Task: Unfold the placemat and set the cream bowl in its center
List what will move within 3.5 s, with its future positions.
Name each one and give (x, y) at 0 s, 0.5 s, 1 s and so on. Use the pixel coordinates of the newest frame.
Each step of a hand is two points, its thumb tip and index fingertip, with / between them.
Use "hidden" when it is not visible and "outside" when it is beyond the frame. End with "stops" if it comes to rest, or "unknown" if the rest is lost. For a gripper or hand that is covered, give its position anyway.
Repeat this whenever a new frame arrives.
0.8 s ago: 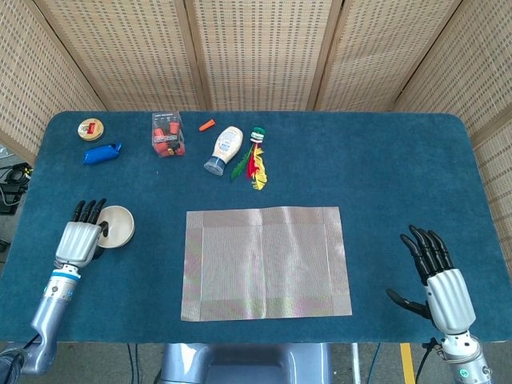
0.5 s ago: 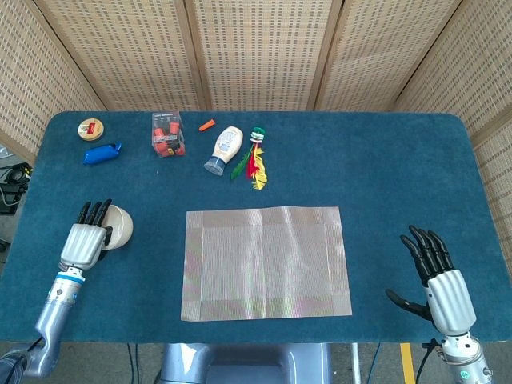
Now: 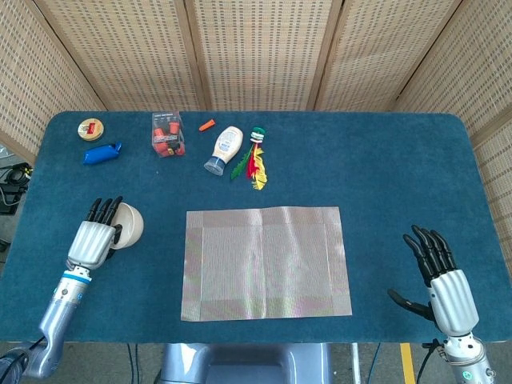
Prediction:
cream bowl: (123, 226) (185, 234) (233, 264) (250, 262) (253, 261) stops
left robot hand: (115, 242)/(121, 198) (177, 241)/(189, 205) (227, 254)/(241, 223) (243, 252)/(258, 222) (247, 245)/(256, 222) (231, 244)/(242, 218) (172, 250)/(184, 214) (124, 256)/(126, 214)
right robot hand: (390, 291)/(404, 235) (395, 288)/(414, 232) (400, 286)/(422, 230) (406, 283)/(431, 226) (405, 283)/(430, 226) (403, 284)/(426, 227) (401, 284)/(419, 228) (402, 283)/(417, 227)

